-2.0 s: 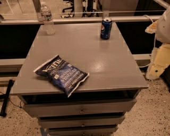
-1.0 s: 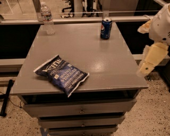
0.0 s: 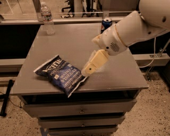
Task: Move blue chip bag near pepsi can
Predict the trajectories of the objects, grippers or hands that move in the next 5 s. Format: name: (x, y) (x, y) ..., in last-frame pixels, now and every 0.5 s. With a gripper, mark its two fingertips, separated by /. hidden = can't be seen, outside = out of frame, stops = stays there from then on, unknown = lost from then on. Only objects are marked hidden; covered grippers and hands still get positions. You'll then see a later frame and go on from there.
blue chip bag: (62, 75) (62, 75) (62, 75) (62, 75) (62, 75) (60, 74) (62, 71) (72, 61) (79, 54) (86, 53) (97, 47)
yellow-fingered robot gripper: (84, 74)/(93, 41) (81, 75)/(90, 42) (75, 78)/(86, 45) (68, 83)/(78, 51) (62, 83)/(72, 58) (61, 79)/(67, 64) (64, 73)/(69, 64) (74, 62)/(79, 55) (82, 54)/(86, 48) (88, 53)/(92, 47) (97, 47)/(101, 42)

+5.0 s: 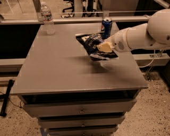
blue chip bag: (97, 47) (109, 38) (118, 33) (125, 30) (127, 27) (124, 26) (122, 26) (120, 28) (118, 31) (117, 33) (117, 33)
blue pepsi can: (106, 29) (106, 29) (106, 29) (106, 29) (106, 29) (106, 28) (106, 28) (105, 27) (102, 27) (93, 29) (86, 30)
yellow-fingered robot gripper: (97, 47)/(101, 42) (109, 38)/(113, 35) (118, 34)/(120, 30) (124, 31)/(127, 28) (125, 28)/(127, 25) (122, 28)/(124, 25) (121, 27)/(123, 25) (119, 29)/(121, 27) (116, 32)/(118, 29) (115, 34)/(117, 30) (114, 35)/(117, 31)

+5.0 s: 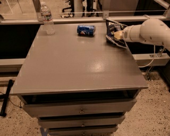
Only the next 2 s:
blue chip bag: (117, 33) (114, 34) stops
yellow-fingered robot gripper: (114, 35)/(117, 31) (106, 35)/(113, 26) (104, 36)/(113, 25) (106, 36)/(115, 25) (108, 37)/(117, 26)

